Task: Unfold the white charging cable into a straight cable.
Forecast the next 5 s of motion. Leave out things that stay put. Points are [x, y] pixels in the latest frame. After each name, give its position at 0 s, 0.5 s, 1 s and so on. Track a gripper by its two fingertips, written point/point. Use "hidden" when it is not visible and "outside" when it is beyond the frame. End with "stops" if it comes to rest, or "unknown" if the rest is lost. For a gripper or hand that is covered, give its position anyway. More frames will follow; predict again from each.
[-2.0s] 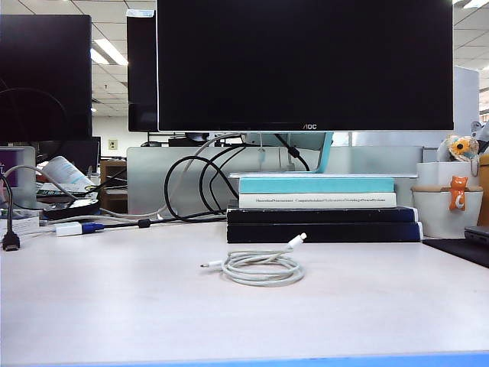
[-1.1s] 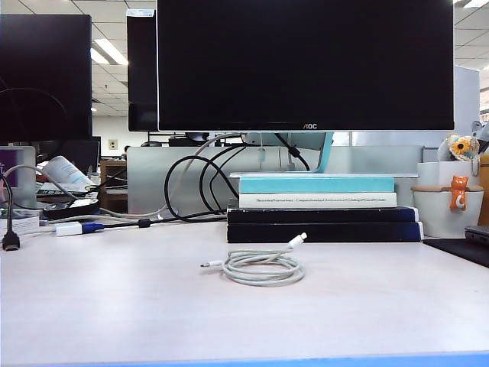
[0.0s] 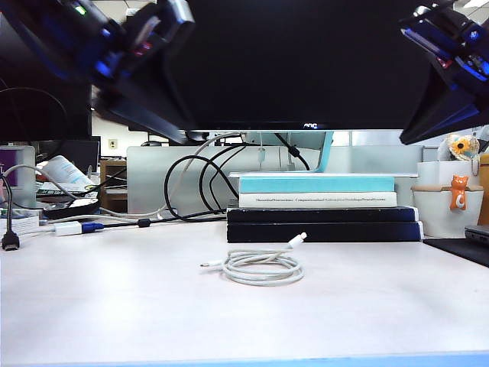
white charging cable: [261, 265] [261, 265] [261, 265] [261, 265] [261, 265] [260, 269] [262, 260] [251, 180] [236, 101] [221, 29] [228, 3]
robot's left gripper: [179, 139]/[190, 130] [191, 211]/[210, 200] [225, 220]/[244, 211] [235, 232]/[255, 226] [237, 257]/[257, 259] [244, 271]/[246, 272] [242, 270]/[244, 271] [240, 163]/[242, 164] [225, 84]/[226, 84] [221, 32]/[220, 32] outside
robot's right gripper: [401, 138]/[403, 139] [398, 139]/[400, 140] [404, 151]/[406, 152] [407, 155]/[409, 156] [407, 155]/[409, 156] [407, 155]/[409, 156] [404, 150]/[405, 150] [390, 138]/[391, 139] [361, 104]/[362, 106] [346, 65]/[347, 67] outside

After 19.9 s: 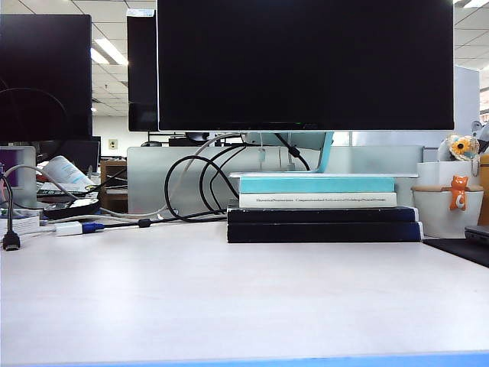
white charging cable: hidden hidden [240, 3] hidden hidden [351, 229] [363, 194] [345, 169] [283, 171] [241, 172] [302, 180]

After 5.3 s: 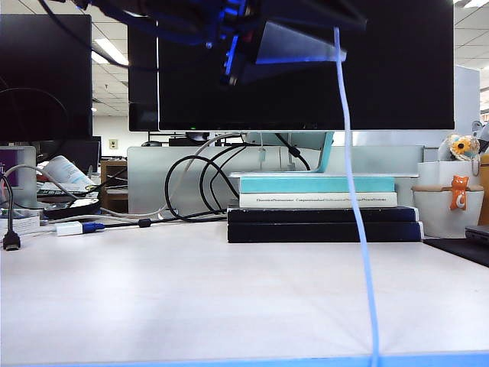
white charging cable: [353, 187] [283, 181] [177, 167] [141, 149] [174, 122] [205, 104] [228, 138] [274, 215] [277, 250] [272, 253] [272, 253]
robot's left gripper: [347, 48]/[368, 13] [307, 44]/[310, 39] outside outside outside [153, 53]/[154, 52] [123, 89]/[125, 89] [89, 118]/[131, 103] [69, 42]/[114, 33] [15, 9]/[65, 6] outside
robot's right gripper: outside outside outside outside outside outside [474, 111]/[476, 112] [473, 126]/[475, 127] [447, 103]/outside outside outside

